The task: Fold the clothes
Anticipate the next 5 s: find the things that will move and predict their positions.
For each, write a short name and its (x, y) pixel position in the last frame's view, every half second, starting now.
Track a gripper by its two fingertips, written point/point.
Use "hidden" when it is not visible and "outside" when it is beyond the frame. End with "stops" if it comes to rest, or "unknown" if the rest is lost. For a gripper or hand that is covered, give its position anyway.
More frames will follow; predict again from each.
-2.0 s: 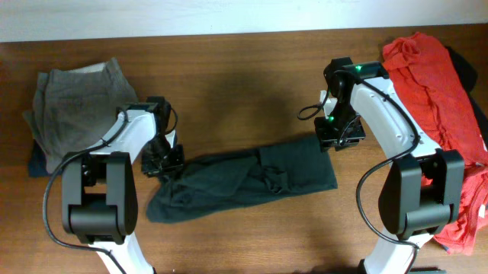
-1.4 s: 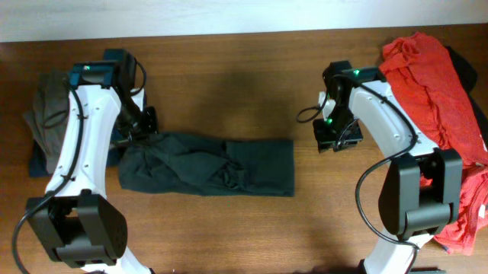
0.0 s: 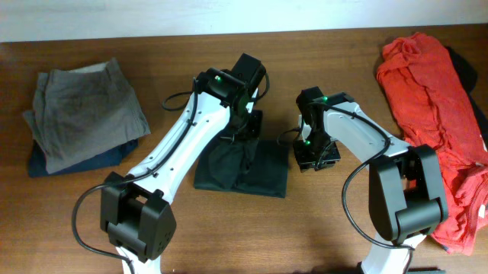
dark green garment: (242, 166) (251, 164) (255, 164) (255, 164) (255, 164) (255, 164) (259, 167) (261, 168) (261, 169) (258, 172) (256, 174)
robot's left gripper: (245, 137)/(247, 138) (264, 138)/(282, 139) (189, 107)/(207, 105) (189, 138)/(206, 136) (193, 143)/(210, 140) (193, 143)/(210, 140) (193, 145)/(210, 142) (221, 123)/(236, 126) (224, 139)/(239, 143) (213, 169)/(215, 169) (209, 126)/(232, 129)
robot's right gripper: (302, 171)/(315, 169) (304, 172)/(316, 171) (294, 148)/(307, 146) (240, 163)/(254, 156) (233, 175)/(248, 167) (270, 177)/(271, 177) (291, 185)/(308, 182) (280, 162)/(292, 161) (276, 174)/(285, 173) (298, 163)/(309, 161) (307, 146)/(320, 144)

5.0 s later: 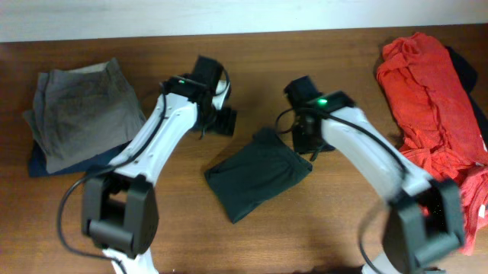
dark green garment: (256, 174) (255, 175) (254, 175) (253, 176) (174, 135) (106, 102) (91, 105) (82, 109) stops
robot's left gripper: (209, 126)/(232, 129) (239, 125)/(258, 136) (252, 146)/(264, 152) (257, 153)/(257, 154) (167, 89)/(169, 89) (93, 80)/(95, 80) (68, 90)/(70, 90) (60, 93)/(63, 92) (5, 77)/(42, 61) (43, 88)/(46, 87) (50, 66)/(53, 65)
robot's right gripper: (307, 146)/(320, 144) (312, 145)/(327, 144) (313, 146)/(328, 145) (321, 147)/(336, 147) (348, 146)/(364, 147) (348, 147)/(364, 148) stops

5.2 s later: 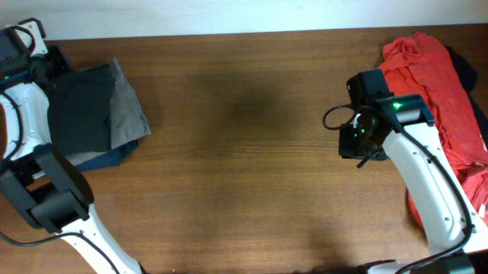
robot's left gripper: (59, 56)/(61, 55) (63, 76)/(66, 75) (53, 76)/(56, 75) (57, 88)/(59, 87) (57, 79)/(58, 78) (51, 92)/(71, 83) (78, 72)/(111, 64) (150, 102)/(189, 103) (151, 114)/(189, 115) (111, 104)/(157, 104) (104, 158)/(153, 162)
robot's right gripper: (349, 150)/(365, 151) (349, 150)/(365, 151) (349, 150)/(366, 151) (349, 150)/(366, 152) (349, 151)/(366, 152) (349, 152)/(367, 153) (334, 136)/(363, 139) (316, 126)/(348, 128) (354, 125)/(386, 134) (348, 138)/(389, 136) (359, 183)/(403, 183)

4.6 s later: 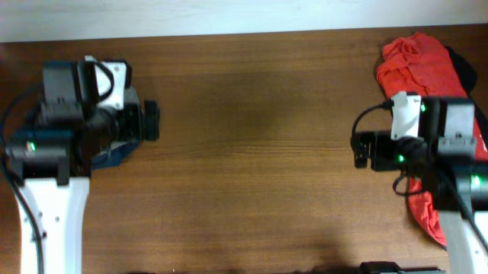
robot's left gripper: (109, 114)/(155, 114) (107, 163)/(155, 166) (111, 172)/(158, 176) (111, 172)/(158, 176) (112, 172)/(158, 176) (112, 172)/(158, 176) (112, 172)/(158, 176) (112, 172)/(158, 176) (112, 172)/(158, 176) (110, 183)/(157, 186) (123, 176)/(166, 178)
robot's right gripper: (352, 141)/(395, 138) (359, 184)/(404, 185) (359, 184)/(404, 185) (365, 187)/(412, 188) (351, 175)/(393, 172) (354, 161)/(395, 161) (349, 164)/(389, 165) stops

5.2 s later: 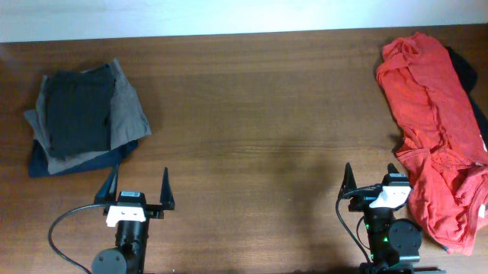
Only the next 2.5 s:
robot's left gripper: (116, 167)/(162, 169) (127, 174)/(169, 176) stops

